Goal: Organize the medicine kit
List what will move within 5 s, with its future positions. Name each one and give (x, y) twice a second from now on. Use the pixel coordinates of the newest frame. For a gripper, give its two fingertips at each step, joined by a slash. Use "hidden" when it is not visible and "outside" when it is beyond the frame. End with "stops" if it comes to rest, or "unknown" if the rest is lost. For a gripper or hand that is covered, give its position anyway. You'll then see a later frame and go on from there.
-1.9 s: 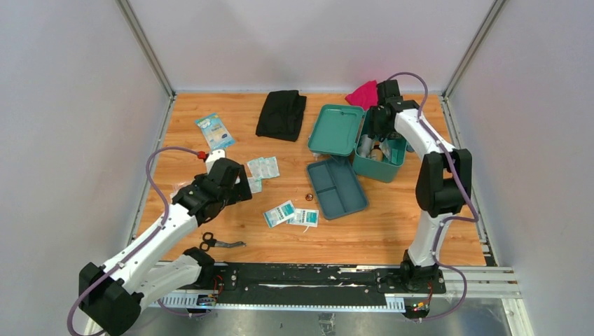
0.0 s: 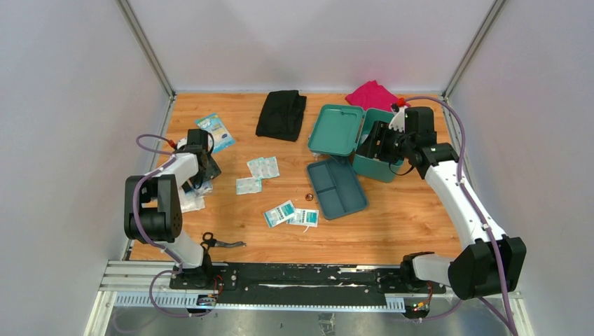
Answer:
clear bag of blue wipes: (199, 187) (216, 186) (225, 185) (225, 185) (225, 185) (230, 182) stops
robot's left gripper: (190, 189)/(211, 177) (206, 183)/(220, 176) (233, 175)/(247, 169) (210, 183)/(227, 173) (210, 187)/(226, 178) (218, 186)/(224, 182) (221, 184)/(221, 184) (208, 178)/(219, 172) (209, 180)/(221, 174) (208, 179)/(218, 175) (220, 176)/(221, 175)
robot's right gripper: (357, 151)/(370, 154) (357, 151)/(370, 154) (347, 160)/(358, 164) (329, 170)/(339, 173) stops

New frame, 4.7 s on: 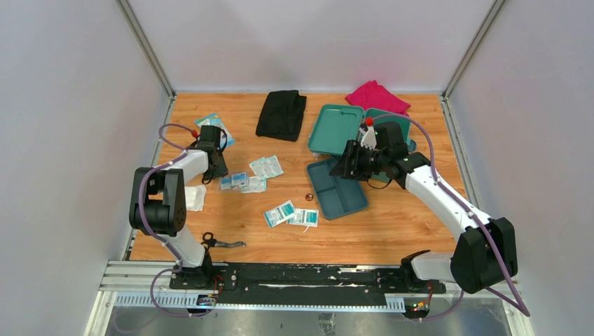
clear bag of blue wipes: (234, 181) (234, 181) (246, 175) (287, 173) (319, 188) (313, 187) (311, 192) (317, 176) (344, 159) (384, 147) (388, 150)
robot's left gripper: (214, 178)/(222, 175) (221, 176)/(221, 176) (225, 157)/(225, 157) (279, 157)/(279, 157) (320, 182)/(320, 182) (316, 181)/(316, 181) (309, 179)/(309, 179) (297, 163)/(306, 179) (256, 172)/(284, 184) (245, 182)/(274, 188) (228, 186)/(257, 187)
robot's right gripper: (330, 173)/(341, 176) (331, 174)/(341, 177) (327, 175)/(339, 177) (318, 174)/(325, 162) (322, 190)/(325, 169) (318, 197)/(317, 181) (317, 193)/(316, 188) (316, 185)/(316, 185) (365, 135)/(365, 135) (392, 130)/(392, 130) (379, 133)/(384, 135)

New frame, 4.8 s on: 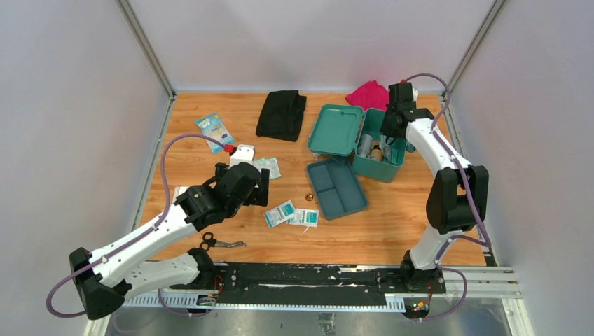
white gauze packet: (191, 198) (191, 198) hidden (191, 198) (191, 198) (193, 193) (216, 187) (229, 184) stops
robot's left gripper: (235, 185)/(264, 188) (223, 188)/(253, 187) (211, 191)/(240, 187) (181, 192)/(207, 180) (175, 204)/(194, 185) (177, 200)/(193, 182) (204, 185)/(222, 172) (213, 187)/(233, 175) (208, 181)/(227, 171) (213, 182)/(227, 175) (219, 184)/(222, 182)
robot's right gripper: (387, 133)/(388, 133) (375, 128)/(385, 131) (380, 138)/(390, 141) (375, 154)/(384, 157) (372, 160)/(380, 162) (370, 163)/(379, 166) (369, 167)/(377, 169) stops

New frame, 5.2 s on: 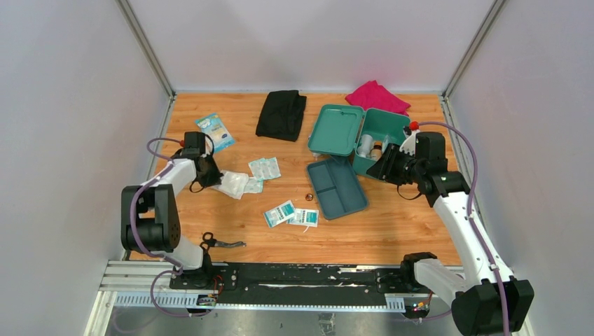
white gauze packet: (231, 184) (240, 177) (266, 187) (271, 186) (313, 166) (364, 142) (382, 131) (375, 135) stops
robot's left gripper: (220, 182)/(220, 182) (229, 176)/(229, 176) (253, 186)/(253, 186) (259, 185)/(259, 185) (254, 191)/(266, 180) (238, 191)/(260, 182) (225, 184)/(252, 180) (222, 185)/(249, 183) (222, 185)/(249, 183) (224, 189)/(251, 185) (212, 162)/(235, 149)
robot's right gripper: (368, 171)/(376, 174) (337, 177)/(352, 179) (291, 187)/(307, 187) (277, 186)/(289, 186) (283, 182)/(283, 182) (368, 138)/(368, 138) (386, 129)/(386, 129) (377, 135)/(389, 138) (388, 126)/(401, 129) (376, 152)/(388, 155) (373, 165)/(385, 167)

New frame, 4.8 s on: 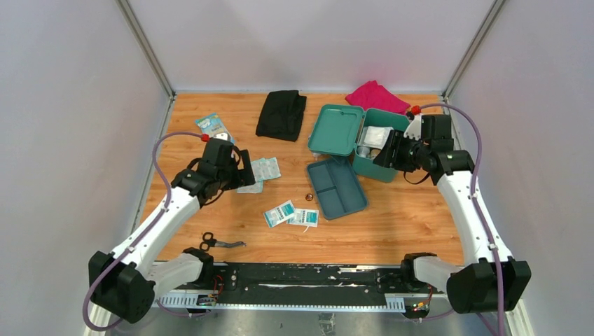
light blue printed pouch: (214, 133) (214, 133) (214, 133) (215, 133) (216, 133) (221, 136) (253, 149) (283, 170) (285, 181) (286, 183) (303, 172)
robot's left gripper: (226, 182)/(252, 176) (201, 144)/(219, 127) (195, 140)/(210, 125) (200, 139)/(213, 126) (205, 133)/(210, 128) (212, 131)/(212, 131) (237, 135)/(237, 135) (279, 168)/(279, 168) (276, 178)/(276, 178) (277, 179)/(277, 179) (269, 181)/(281, 176)
robot's right gripper: (375, 160)/(387, 163) (369, 167)/(380, 169) (369, 166)/(380, 168) (367, 165)/(377, 168) (367, 164)/(376, 167) (368, 165)/(377, 167) (368, 166)/(377, 168) (329, 178)/(340, 178) (298, 181)/(309, 182) (291, 179)/(294, 179) (301, 170)/(301, 170)

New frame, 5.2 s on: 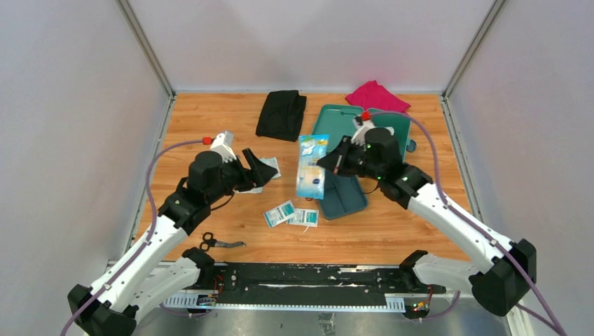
light blue printed pouch: (312, 166) (387, 137) (388, 131) (381, 141) (377, 144) (377, 145) (378, 145) stops
robot's left gripper: (259, 173)/(275, 169) (214, 159)/(242, 159) (208, 175)/(236, 176) (208, 174)/(236, 176) (209, 174)/(236, 176) (209, 174)/(237, 176) (210, 174)/(237, 176) (210, 174)/(238, 176) (210, 174)/(238, 176) (216, 172)/(243, 171) (218, 175)/(244, 174)
robot's right gripper: (319, 161)/(319, 161) (396, 132)/(396, 132) (394, 125)/(394, 125) (393, 137)/(400, 140) (388, 126)/(392, 127) (373, 136)/(376, 137) (387, 143)/(390, 143) (381, 125)/(384, 126) (384, 139)/(390, 141) (380, 150)/(388, 152) (337, 174)/(348, 172)

